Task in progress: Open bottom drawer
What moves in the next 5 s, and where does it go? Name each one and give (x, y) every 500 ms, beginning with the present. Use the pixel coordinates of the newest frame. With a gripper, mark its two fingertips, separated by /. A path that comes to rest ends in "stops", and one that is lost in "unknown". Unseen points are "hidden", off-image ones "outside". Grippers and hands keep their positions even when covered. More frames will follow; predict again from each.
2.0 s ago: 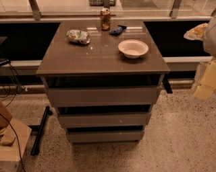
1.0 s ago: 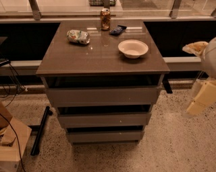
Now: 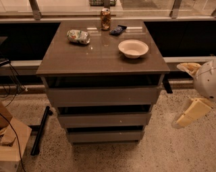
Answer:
robot gripper with yellow fingers: (178, 66)/(174, 126) (172, 72)/(169, 130) (164, 81)/(161, 136) (160, 89)/(157, 140) (155, 98)/(154, 145) (153, 100)/(151, 146) (147, 106)/(143, 151) (143, 112)/(138, 154) (142, 115)/(136, 155) (141, 118)/(133, 156) (140, 121)/(130, 156)

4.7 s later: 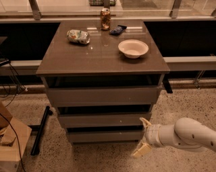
robot gripper with yellow fingers: (140, 119)/(132, 156) (140, 122)/(129, 156) (139, 125)/(127, 156) (138, 127)/(126, 156) (139, 129)/(125, 155) (138, 130)/(124, 154) (136, 130)/(122, 153) (134, 130)/(120, 152) (131, 128)/(118, 150) (130, 127)/(117, 147) (130, 127)/(117, 146)

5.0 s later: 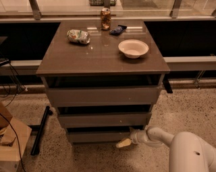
gray bottom drawer: (105, 135) (105, 135) (105, 137) (104, 138) (104, 138) (105, 138) (105, 138) (105, 139) (105, 141) stops
robot gripper with yellow fingers: (130, 127)/(117, 146) (130, 127)/(117, 144) (127, 130)/(118, 142) (124, 134)/(120, 141) (124, 133)/(119, 141) (127, 130)/(117, 145) (128, 131)/(118, 149) (126, 135)/(119, 150) (125, 137)/(120, 153) (127, 138)/(121, 159) (127, 137)/(121, 161)

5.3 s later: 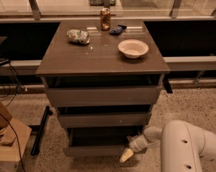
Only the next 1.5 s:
robot gripper with yellow fingers: (127, 137)/(120, 161) (128, 140)/(121, 161) (126, 144)/(122, 159) (125, 148)/(123, 157)

